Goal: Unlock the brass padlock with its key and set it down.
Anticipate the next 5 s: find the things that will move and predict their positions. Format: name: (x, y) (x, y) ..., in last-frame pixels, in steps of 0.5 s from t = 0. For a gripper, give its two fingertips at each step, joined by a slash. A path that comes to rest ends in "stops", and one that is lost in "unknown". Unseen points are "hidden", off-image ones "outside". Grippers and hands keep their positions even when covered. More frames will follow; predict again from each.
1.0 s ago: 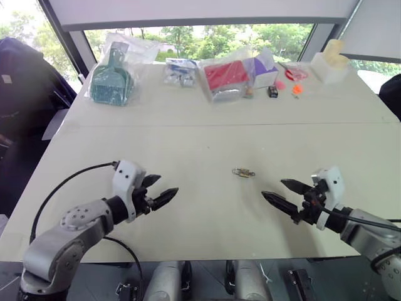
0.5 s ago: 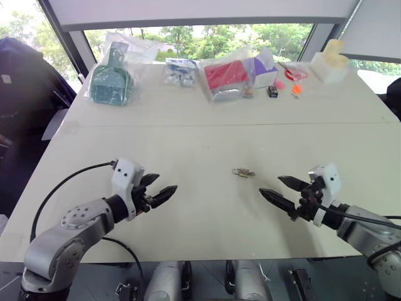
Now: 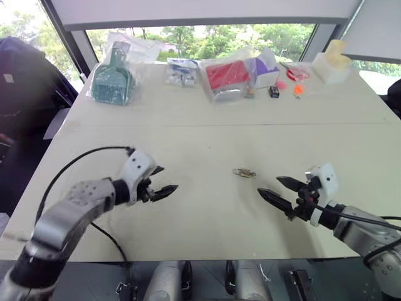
brass padlock: (242, 172) (244, 173) (246, 173) (247, 174) (214, 133) (219, 128) (221, 129) (221, 120) (222, 122) (224, 126) (226, 127)
small metal key: (253, 174) (255, 175) (256, 174) (258, 174) (224, 129) (229, 124) (231, 125) (231, 116) (234, 117) (237, 122) (239, 124)
left gripper: (165, 169)/(179, 185) (232, 152)/(234, 173) (248, 160)/(249, 176) (251, 169)/(253, 177) (218, 129)/(221, 137) (222, 123)/(226, 132) (226, 123)/(228, 133) (225, 112)/(226, 124) (227, 114)/(229, 124) (231, 118)/(231, 130) (233, 119)/(232, 133)
right gripper: (257, 189)/(276, 177) (263, 191)/(285, 182) (264, 186)/(287, 180) (261, 177)/(283, 173) (238, 120)/(240, 119) (227, 122)/(228, 119) (229, 122)/(230, 120) (229, 115)/(230, 112) (238, 122)/(246, 123) (232, 127)/(240, 126) (229, 127)/(233, 126)

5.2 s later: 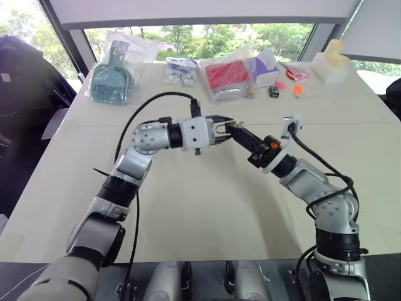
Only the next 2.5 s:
brass padlock: (226, 128) (224, 130) (223, 130) (221, 144) (218, 159) (217, 166)
small metal key: (239, 125) (237, 126) (236, 127) (232, 142) (229, 156) (228, 164)
left gripper: (234, 120)/(232, 135) (222, 114)/(226, 137) (212, 112)/(220, 134) (201, 132)/(209, 152) (190, 152)/(199, 170) (187, 161)/(196, 178)
right gripper: (227, 127)/(230, 126) (225, 130)/(227, 128) (224, 130)/(226, 129) (222, 146)/(224, 143) (221, 161)/(221, 158) (221, 169)/(221, 165)

